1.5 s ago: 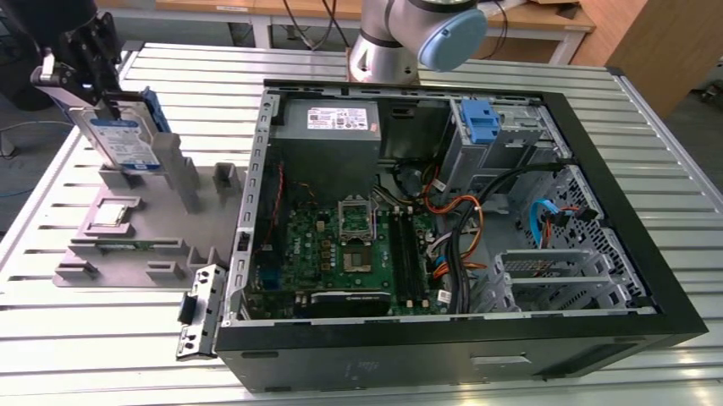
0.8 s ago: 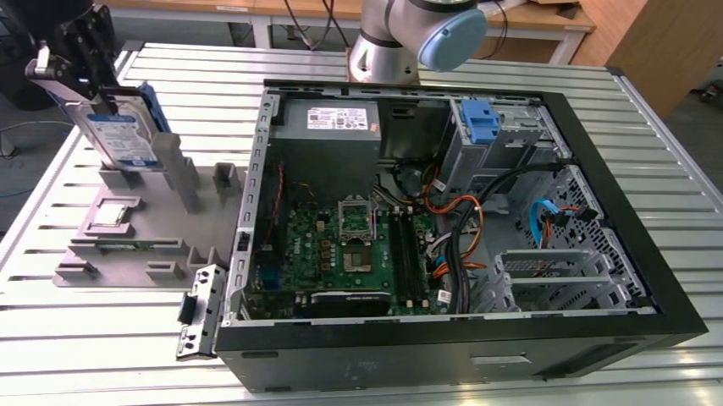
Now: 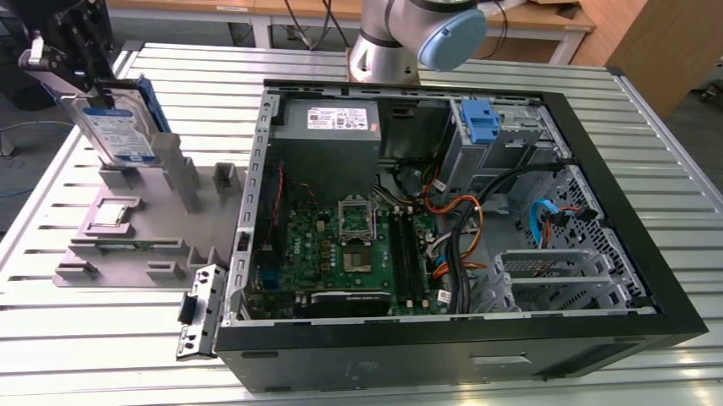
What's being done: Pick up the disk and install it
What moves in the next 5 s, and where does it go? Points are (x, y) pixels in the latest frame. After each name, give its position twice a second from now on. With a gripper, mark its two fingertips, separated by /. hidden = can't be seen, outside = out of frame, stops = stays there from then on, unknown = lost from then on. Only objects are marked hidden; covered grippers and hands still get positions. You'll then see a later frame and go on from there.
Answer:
hard drive in blue caddy: (119, 129) (119, 128) (119, 127) (117, 124) (115, 121) (112, 115) (108, 111) (108, 110) (108, 109) (107, 109) (105, 104)
black robot gripper: (99, 108)/(105, 97) (99, 107)/(104, 96) (98, 106)/(104, 95) (96, 104)/(102, 92) (94, 99)/(100, 88) (91, 93)/(96, 81) (87, 88)/(93, 77) (86, 87)/(92, 76) (86, 86)/(92, 75) (86, 86)/(92, 74) (82, 80)/(88, 69)

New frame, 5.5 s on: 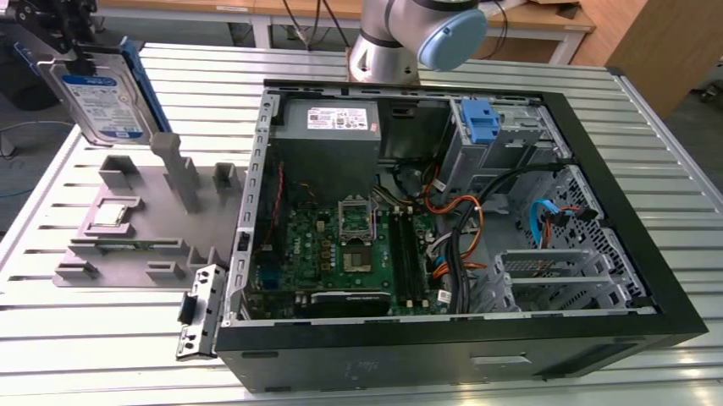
hard drive in blue caddy: (103, 99) (98, 92) (94, 84) (90, 76) (85, 67) (80, 58) (76, 51) (72, 44) (68, 37) (64, 30) (62, 25)
black robot gripper: (79, 74)/(85, 63) (75, 67)/(80, 55) (69, 57)/(75, 45) (64, 47)/(70, 36) (58, 38)/(64, 26) (52, 28)/(58, 17) outside outside outside outside outside

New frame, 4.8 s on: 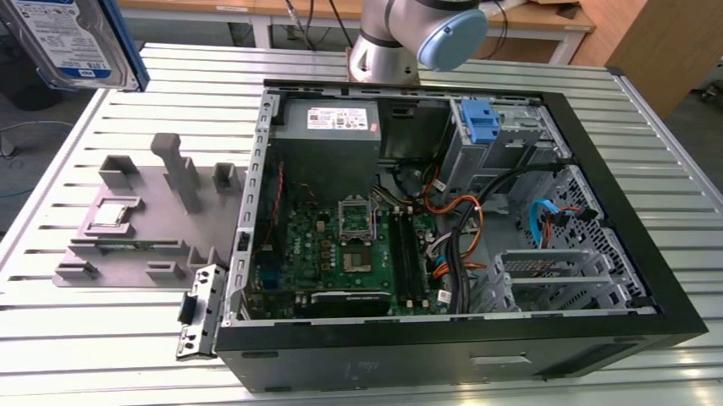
hard drive in blue caddy: (62, 26) (61, 24) (60, 21) (59, 19) (58, 16) (55, 12) (52, 7) (49, 3) stops

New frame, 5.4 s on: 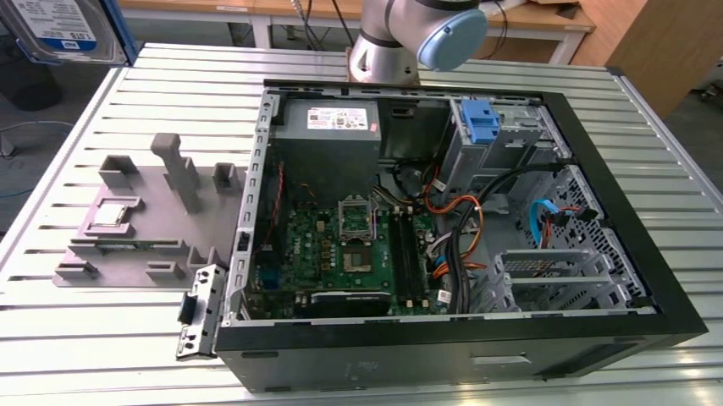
hard drive in blue caddy: (46, 0) (46, 0) (48, 0) (51, 0) (53, 0) (55, 0) (57, 0) (59, 0) (63, 0) (67, 0) (72, 0)

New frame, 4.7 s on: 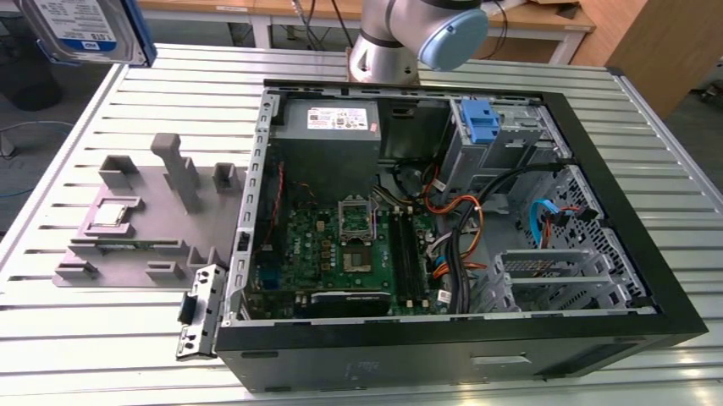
hard drive in blue caddy: (69, 0) (75, 0) (81, 0) (89, 0) (95, 0) (97, 0) (102, 0) (108, 1) (112, 4) (116, 7) (120, 10)

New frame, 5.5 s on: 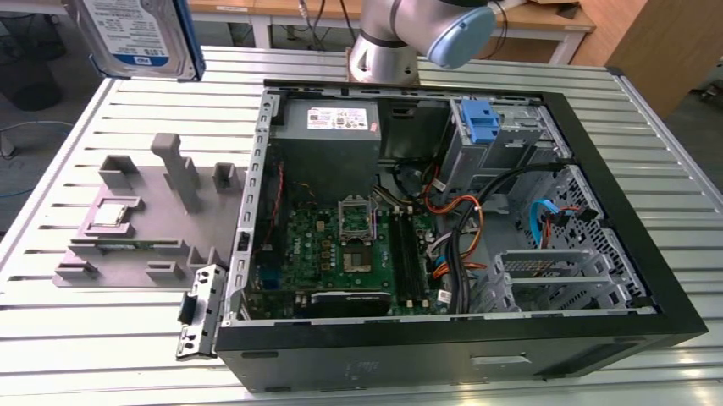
hard drive in blue caddy: (124, 14) (141, 14) (158, 15) (179, 16) (196, 16) (209, 16) (223, 17) (236, 17) (250, 18) (264, 18) (278, 19)

